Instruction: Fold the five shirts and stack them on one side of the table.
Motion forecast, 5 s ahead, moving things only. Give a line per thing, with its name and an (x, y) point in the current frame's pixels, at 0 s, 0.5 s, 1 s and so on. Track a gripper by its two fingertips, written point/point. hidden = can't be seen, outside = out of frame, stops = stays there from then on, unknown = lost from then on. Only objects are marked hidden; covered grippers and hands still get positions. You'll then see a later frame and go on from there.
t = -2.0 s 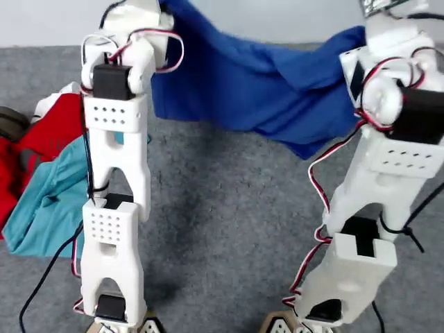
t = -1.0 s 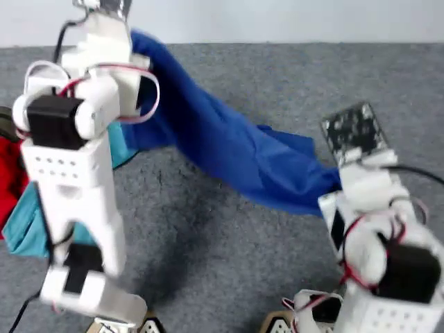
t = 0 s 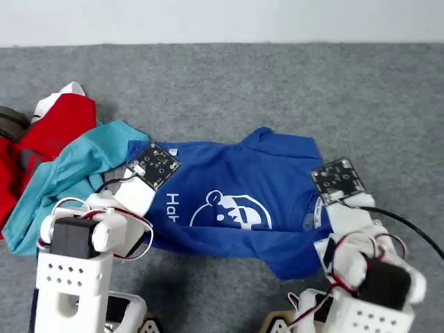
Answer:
blue shirt: (240, 201) (232, 193) (232, 180) (234, 177) (230, 176) (230, 176) (230, 176) (230, 176) (230, 177) (229, 179) (228, 190)
left gripper: (137, 216)/(142, 220) (144, 180)/(149, 183) (143, 151)/(148, 153) (143, 148)/(148, 150) (127, 141)/(140, 144) (123, 162)/(138, 174) (125, 192)/(141, 203) (123, 200)/(138, 210) (122, 209)/(134, 216) (121, 213)/(130, 218) (114, 219)/(122, 224)
right gripper: (330, 232)/(325, 235) (323, 177)/(318, 179) (315, 147)/(310, 149) (305, 132)/(300, 134) (308, 121)/(295, 125) (331, 149)/(320, 155) (331, 175)/(320, 183) (324, 188)/(312, 196) (317, 201)/(305, 209) (316, 212)/(308, 217) (322, 229)/(316, 233)

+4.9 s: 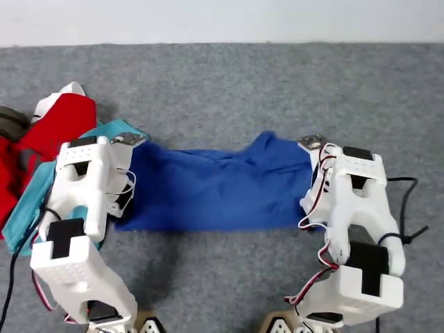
blue shirt: (226, 186) (237, 207) (238, 211) (239, 214) stops
left gripper: (117, 216)/(123, 221) (106, 228)/(114, 234) (104, 213)/(113, 218) (102, 198)/(111, 202) (129, 183)/(137, 186) (155, 171)/(163, 172) stops
right gripper: (318, 223)/(313, 227) (335, 254)/(330, 257) (337, 258)/(331, 261) (339, 261)/(333, 265) (330, 233)/(323, 236) (320, 204)/(312, 206) (314, 206)/(307, 208) (311, 214)/(304, 217) (309, 222)/(302, 225) (313, 218)/(306, 221) (321, 206)/(314, 208)

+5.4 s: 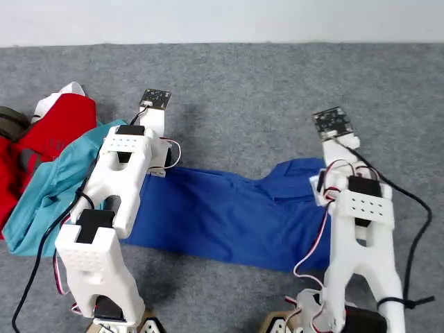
right gripper: (328, 196)/(320, 198) (322, 196)/(315, 198) (318, 196)/(311, 198) (319, 196)/(312, 198) (318, 208)/(311, 210) (317, 223)/(311, 225) (317, 238)/(310, 240) (321, 216)/(314, 219) (328, 186)/(319, 188) (326, 168)/(315, 171) (320, 159)/(305, 162)

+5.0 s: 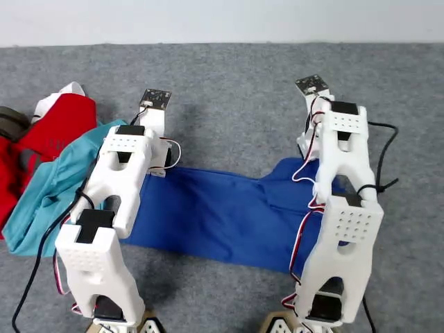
right gripper: (320, 159)/(305, 162) (320, 157)/(304, 162) (318, 171)/(305, 176) (320, 161)/(305, 165) (321, 159)/(309, 162) (321, 159)/(314, 162) (319, 199)/(313, 202) (315, 200)/(310, 203) (322, 164)/(314, 167) (338, 171)/(326, 174) (334, 181)/(323, 184)

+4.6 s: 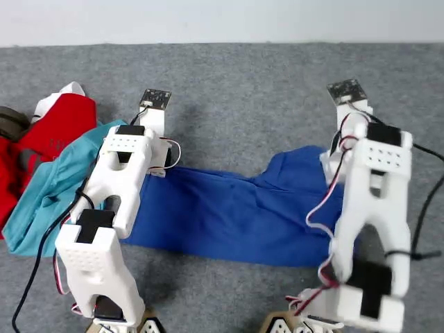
left gripper: (155, 171)/(163, 172) (155, 171)/(163, 172) (155, 171)/(163, 172) (155, 171)/(163, 172) (155, 171)/(163, 172) (155, 171)/(163, 172) (155, 171)/(163, 172) (155, 171)/(163, 172) (153, 170)/(161, 171) (142, 168)/(151, 170) (126, 180)/(139, 182)
right gripper: (341, 173)/(330, 176) (333, 183)/(322, 186) (339, 173)/(331, 182) (332, 162)/(326, 171) (326, 151)/(322, 159) (321, 152)/(319, 156) (313, 180)/(310, 185) (317, 216)/(315, 221) (320, 218)/(317, 225) (323, 219)/(317, 227) (322, 213)/(315, 221)

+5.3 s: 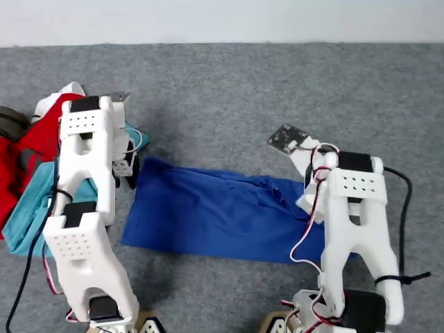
blue shirt: (240, 216) (240, 216) (240, 216) (240, 216) (241, 216) (259, 218) (284, 218) (304, 218) (307, 222) stops
left gripper: (117, 187)/(132, 189) (122, 189)/(138, 191) (127, 192)/(144, 194) (132, 197)/(148, 200) (142, 200)/(152, 201) (190, 186)/(195, 189) (267, 191)/(271, 195) (335, 211)/(337, 216) (347, 211)/(352, 222) (328, 184)/(337, 200) (293, 159)/(307, 170)
right gripper: (321, 210)/(314, 218) (307, 205)/(301, 213) (293, 201)/(287, 207) (287, 202)/(281, 208) (298, 203)/(291, 209) (346, 205)/(339, 207) (396, 219)/(389, 217) (427, 238)/(421, 233) (432, 247)/(427, 242) (418, 237)/(412, 232) (395, 219)/(387, 216)

